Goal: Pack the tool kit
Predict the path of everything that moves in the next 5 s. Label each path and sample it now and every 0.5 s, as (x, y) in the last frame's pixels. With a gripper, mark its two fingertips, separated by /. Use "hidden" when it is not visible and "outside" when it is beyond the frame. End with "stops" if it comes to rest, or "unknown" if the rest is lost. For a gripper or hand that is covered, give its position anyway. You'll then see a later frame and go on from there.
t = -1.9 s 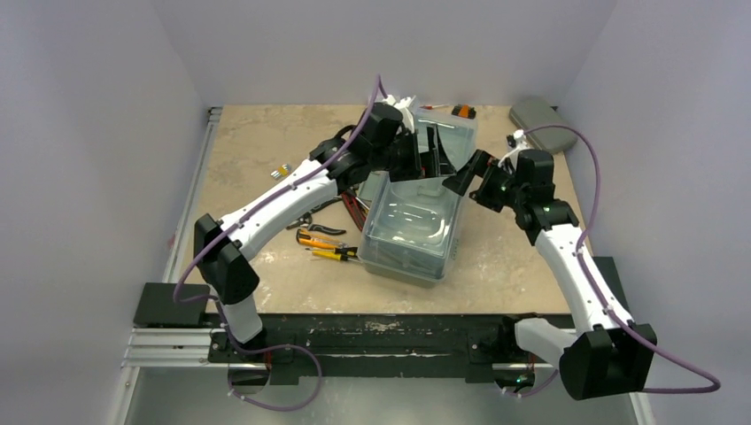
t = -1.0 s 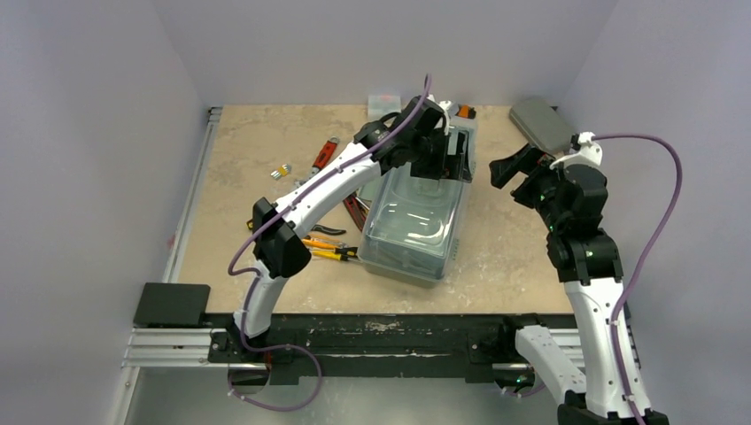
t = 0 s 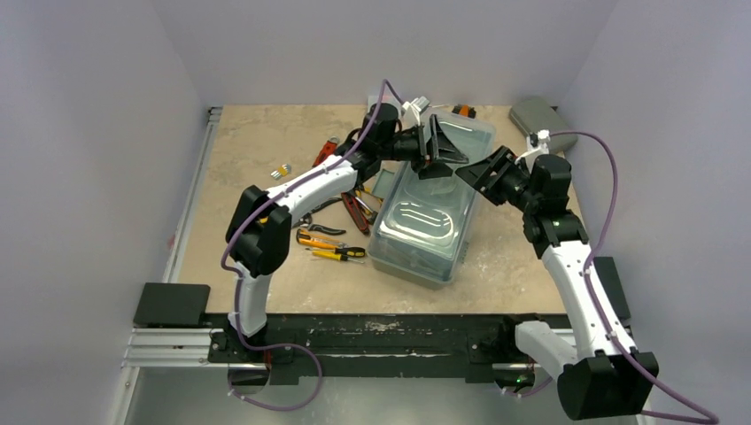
green toolbox with clear lid: (432, 197) (432, 197) (430, 191) (437, 184) (444, 178) (444, 178) (448, 174) (458, 172) (466, 173) (467, 174) (471, 180)
robot's left gripper: (455, 172)/(468, 160) (453, 174)/(465, 162) (410, 165)/(434, 162) (347, 185)/(378, 182) (354, 216)/(382, 213) (370, 225)/(398, 223) (387, 221)/(391, 221) (382, 217)/(382, 217) stops
robot's right gripper: (458, 170)/(468, 178) (450, 169)/(455, 174) (448, 167)/(448, 167) (446, 151)/(446, 151) (480, 141)/(480, 142) (481, 142)/(481, 142) (498, 141)/(498, 141) (532, 148)/(532, 148) (540, 160)/(542, 163) (545, 151)/(554, 166) (558, 137)/(573, 158)

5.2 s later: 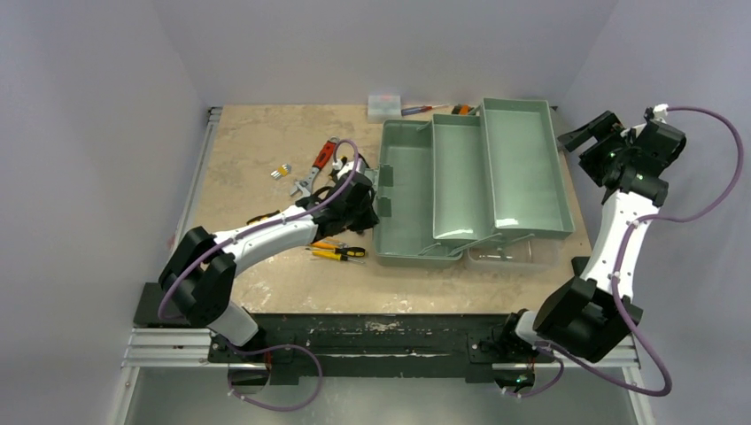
black and yellow screwdriver: (338, 250) (338, 250) (338, 250) (338, 250) (338, 250) (338, 250) (338, 250) hidden hidden (374, 241) (379, 241)
robot's left gripper: (377, 220)/(377, 220) (380, 221)/(380, 221) (385, 226)/(391, 224) (318, 223)/(350, 215) (267, 253)/(296, 235) (254, 266)/(286, 251) (257, 265)/(287, 251) (259, 263)/(289, 249) (270, 260)/(299, 250) (274, 259)/(303, 252) (281, 260)/(312, 254)
robot's right gripper: (562, 136)/(580, 158) (543, 121)/(565, 139) (503, 128)/(529, 139) (452, 142)/(479, 143) (365, 193)/(387, 180) (331, 248)/(345, 227) (342, 256)/(352, 241) (343, 249)/(345, 245) (345, 232)/(348, 229) (429, 160)/(429, 160) (406, 184)/(422, 179)

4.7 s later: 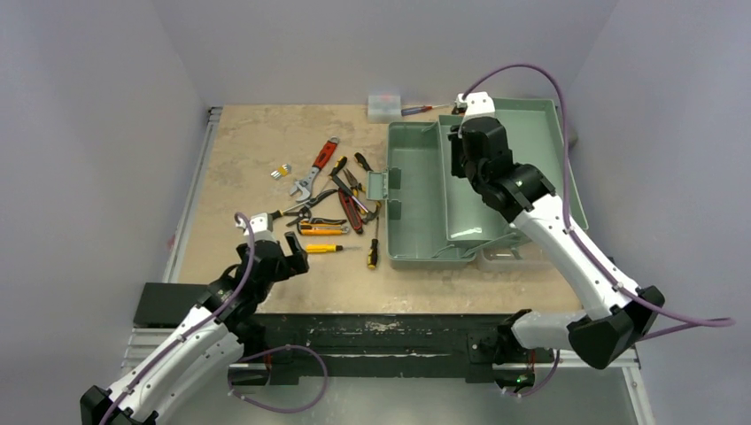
yellow screwdriver: (331, 248) (338, 264) (341, 279) (345, 294) (346, 320) stops
robot's left gripper: (275, 261)/(305, 253) (284, 263)/(314, 258) (308, 269)/(335, 272) (321, 276)/(346, 284) (320, 269)/(346, 278) (285, 262)/(312, 252) (277, 258)/(303, 242) (279, 254)/(303, 237) (281, 256)/(305, 239) (283, 257)/(307, 241) (301, 260)/(322, 250)
robot's right gripper: (453, 153)/(458, 152) (376, 212)/(392, 205) (365, 230)/(384, 224) (373, 231)/(392, 224) (374, 237)/(391, 230) (353, 319)/(359, 309) (341, 301)/(356, 288) (371, 262)/(393, 256) (373, 263)/(389, 260) (376, 258)/(380, 257) (373, 208)/(378, 206)

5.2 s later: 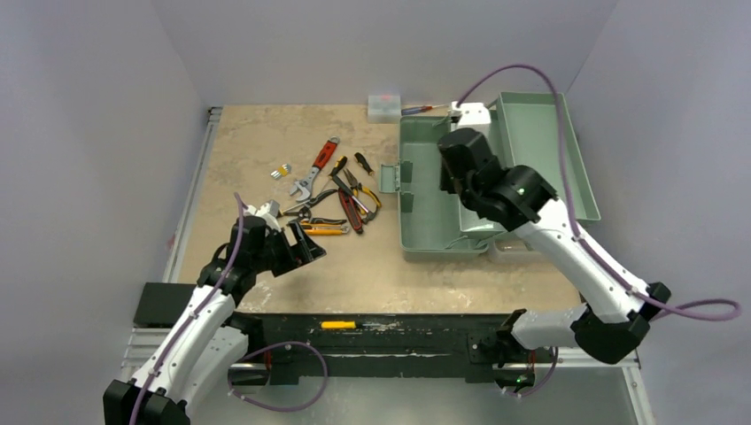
yellow utility knife: (323, 230) (323, 230) (323, 230) (323, 230) (323, 230) (323, 230) (323, 230) (326, 232) (337, 238) (347, 244) (359, 245)
robot's left gripper: (303, 261)/(324, 252) (306, 261)/(326, 252) (303, 262)/(324, 251) (297, 261)/(317, 244) (295, 248)/(308, 227) (296, 237)/(308, 220) (301, 241)/(313, 224) (307, 240)/(313, 230) (302, 244)/(306, 238) (322, 233)/(327, 228) (353, 229)/(358, 226)
robot's right gripper: (444, 169)/(450, 168) (527, 155)/(534, 157) (520, 167)/(536, 171) (508, 161)/(533, 166) (476, 159)/(498, 161) (470, 158)/(492, 159) (468, 160)/(489, 161) (464, 166)/(484, 165) (405, 203)/(422, 194) (361, 245)/(377, 231) (359, 238)/(377, 227)

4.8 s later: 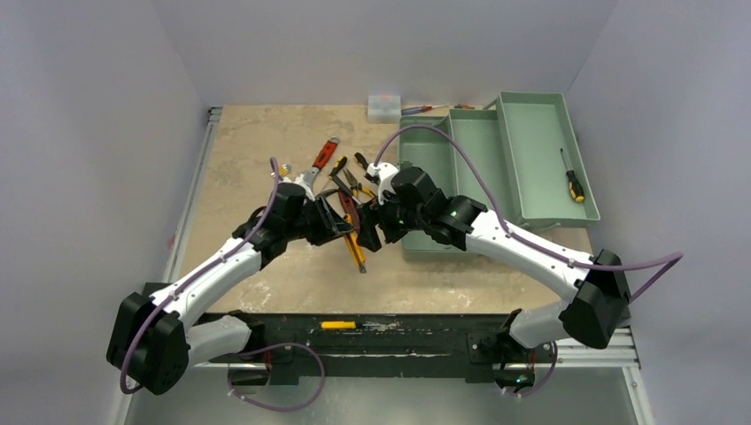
yellow utility knife: (354, 248) (368, 238) (390, 224) hidden hidden hidden (506, 190) stops
robot's left gripper: (346, 231)/(351, 228) (362, 216)/(366, 214) (348, 220)/(365, 213) (343, 229)/(362, 224) (330, 235)/(353, 227) (303, 236)/(327, 224) (260, 245)/(276, 226) (254, 248)/(272, 231) (273, 252)/(294, 243) stops
robot's right gripper: (357, 241)/(376, 228) (360, 238)/(370, 233) (385, 225)/(388, 224) (475, 176)/(478, 175) (478, 180)/(498, 178) (430, 183)/(453, 178) (356, 200)/(376, 189) (328, 193)/(347, 183) (330, 190)/(345, 181) (344, 187)/(344, 187) (342, 171)/(344, 170)

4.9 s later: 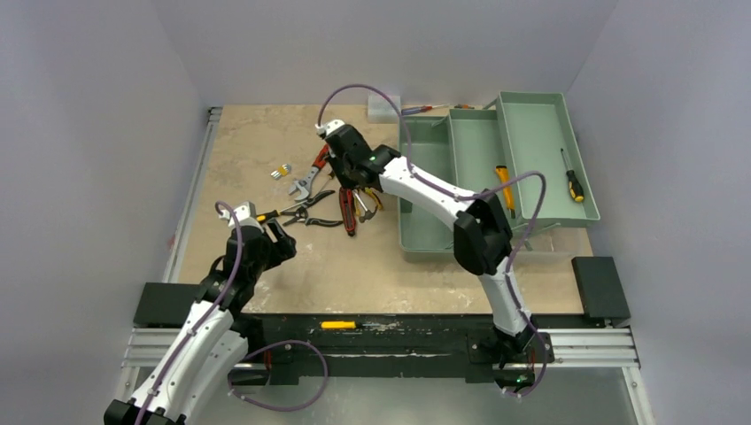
small claw hammer: (358, 196) (379, 177) (423, 208) (433, 218) stops
red utility knife: (347, 211) (347, 211) (347, 211) (347, 211) (347, 211) (347, 211) (347, 211) (347, 208) (352, 203) (360, 180) hidden
robot's right gripper: (344, 178)/(345, 177) (374, 156)/(376, 155) (418, 188)/(419, 188) (411, 189)/(425, 187) (348, 200)/(366, 193) (333, 216)/(348, 211) (344, 226)/(360, 225) (343, 217)/(354, 217) (351, 215)/(356, 214) (355, 194)/(361, 192) (414, 174)/(421, 172)

